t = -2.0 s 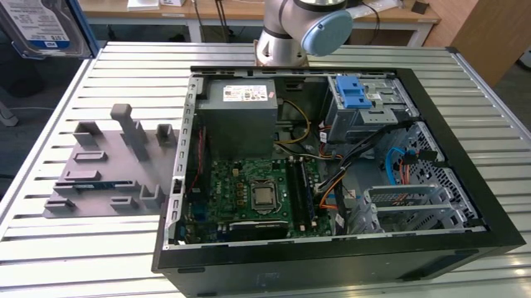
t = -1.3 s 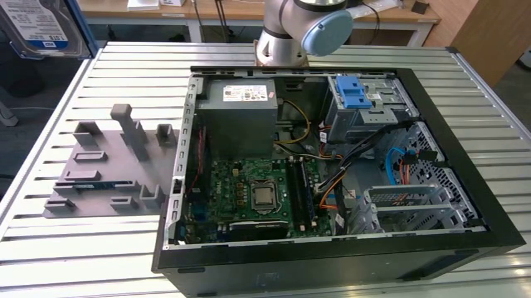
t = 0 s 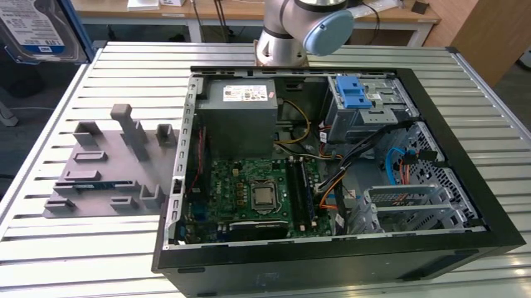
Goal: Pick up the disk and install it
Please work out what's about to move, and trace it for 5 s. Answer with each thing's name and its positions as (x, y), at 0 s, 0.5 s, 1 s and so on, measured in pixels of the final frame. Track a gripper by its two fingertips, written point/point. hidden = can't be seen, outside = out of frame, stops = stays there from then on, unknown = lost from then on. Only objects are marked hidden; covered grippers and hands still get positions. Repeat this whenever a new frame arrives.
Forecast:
hard disk in blue caddy: (26, 11) (24, 11) (23, 12) (23, 14) (23, 15) (24, 17) (28, 18) (33, 19) (39, 19) (43, 20) (44, 23)

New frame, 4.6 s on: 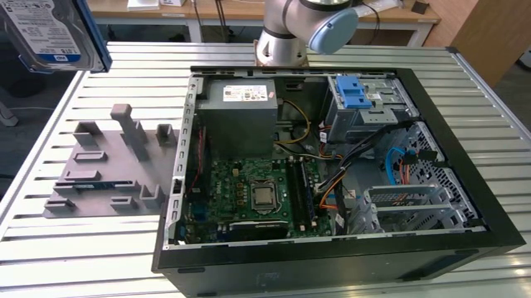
hard disk in blue caddy: (44, 20) (44, 23) (46, 26) (52, 27) (58, 28) (63, 30) (66, 32) (71, 34) (77, 36) (81, 38) (85, 40)
gripper: outside outside outside outside outside/(8, 0) outside/(12, 2) outside/(15, 4) outside/(22, 6) outside/(29, 9) outside/(34, 11) (49, 1)/(38, 13)

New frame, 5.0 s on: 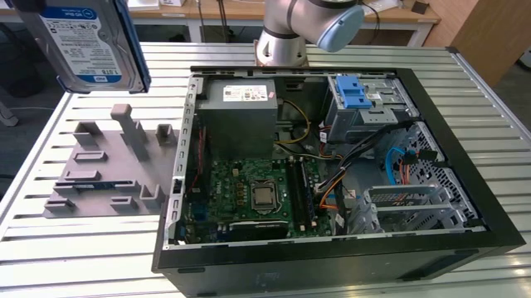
hard disk in blue caddy: (85, 40) (86, 43) (88, 46) (89, 49) (93, 51) (101, 53) (107, 55) (114, 55) (122, 55) (128, 55) (134, 56)
gripper: (49, 1)/(38, 13) (51, 3)/(40, 15) (51, 6)/(40, 18) (51, 10)/(40, 23) (58, 12)/(47, 25) (66, 14)/(56, 27) (71, 16)/(62, 29) (80, 16)/(70, 30) (87, 17)/(78, 30) (92, 17)/(84, 31) (99, 18)/(91, 31)

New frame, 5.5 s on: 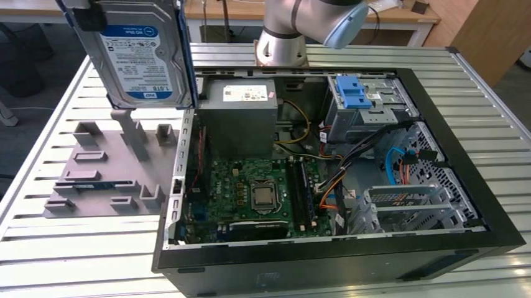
hard disk in blue caddy: (140, 56) (147, 56) (154, 56) (162, 56) (169, 56) (178, 56) (186, 56) (196, 56) (206, 56) (216, 57) (224, 57)
gripper: (106, 18)/(98, 31) (113, 19)/(106, 32) (121, 19)/(114, 32) (129, 20)/(123, 33) (137, 20)/(132, 33) (147, 21)/(142, 33) (156, 21)/(152, 34) (167, 21)/(163, 34) (178, 22)/(174, 35) (188, 23)/(185, 35) (196, 23)/(194, 36)

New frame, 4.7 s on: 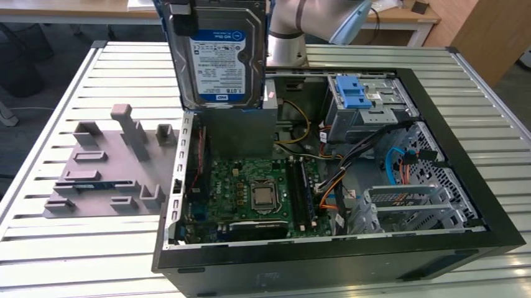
hard disk in blue caddy: (220, 57) (227, 57) (234, 57) (241, 57) (248, 57) (255, 57) (261, 57) (267, 57) (272, 57) (277, 57) (283, 58)
gripper: (192, 23)/(189, 36) (200, 23)/(198, 36) (208, 24)/(206, 37) (215, 25)/(214, 38) (222, 25)/(221, 39) (229, 26)/(228, 39) (234, 26)/(234, 39) (240, 26)/(241, 39) (246, 26)/(247, 40) (252, 27)/(253, 40) (259, 27)/(260, 40)

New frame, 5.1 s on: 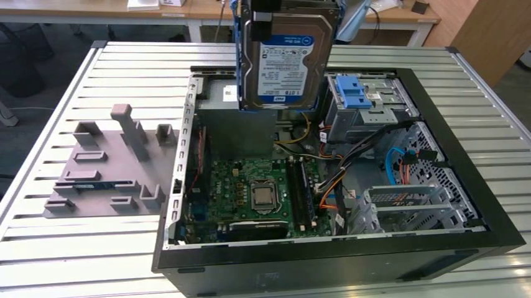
hard disk in blue caddy: (285, 58) (291, 60) (297, 62) (303, 63) (308, 67) (312, 75) (315, 82) (319, 89) (332, 92) (343, 96) (348, 103)
gripper: (260, 27)/(261, 40) (267, 27)/(269, 41) (276, 28)/(278, 41) (282, 31)/(285, 44) (285, 37)/(287, 50) (286, 44)/(289, 58) (288, 52)/(291, 68) (292, 58)/(295, 74) (308, 60)/(312, 76) (318, 63)/(323, 79) (322, 71)/(327, 88)

